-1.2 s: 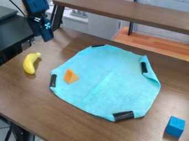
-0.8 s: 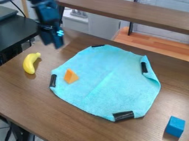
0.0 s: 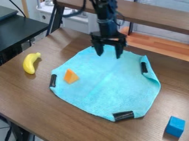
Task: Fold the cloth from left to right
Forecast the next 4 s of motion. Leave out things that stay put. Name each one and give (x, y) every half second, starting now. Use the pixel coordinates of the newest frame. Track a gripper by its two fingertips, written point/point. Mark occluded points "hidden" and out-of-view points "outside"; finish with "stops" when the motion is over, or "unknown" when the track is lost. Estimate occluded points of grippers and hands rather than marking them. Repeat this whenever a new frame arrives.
light blue cloth: (108, 82) (108, 82) (108, 82) (108, 82) (108, 82) (108, 82) (106, 83) (98, 81) (89, 79)
black robot gripper: (100, 56)/(118, 58) (117, 60)/(136, 61) (128, 64)/(147, 64) (135, 67)/(153, 67) (140, 68)/(149, 68) (142, 69)/(146, 69) (133, 65)/(137, 65) (105, 59)/(108, 59) (73, 58)/(77, 56)

